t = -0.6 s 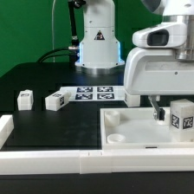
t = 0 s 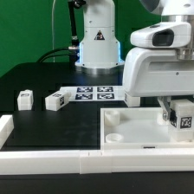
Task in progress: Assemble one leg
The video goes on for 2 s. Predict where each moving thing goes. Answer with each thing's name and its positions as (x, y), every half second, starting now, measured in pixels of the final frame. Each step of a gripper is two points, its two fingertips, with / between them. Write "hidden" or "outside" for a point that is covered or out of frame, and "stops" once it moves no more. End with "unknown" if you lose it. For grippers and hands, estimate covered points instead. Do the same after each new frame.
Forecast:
white table leg with tags: (182, 120) (183, 120) (175, 119) (166, 118) (161, 118)
white square tabletop: (146, 128) (147, 129) (141, 127) (135, 126) (131, 125)
gripper: (173, 119)/(189, 118) (172, 118)/(190, 120) (153, 114)/(167, 120) (143, 111)/(172, 123) (142, 111)/(172, 123)

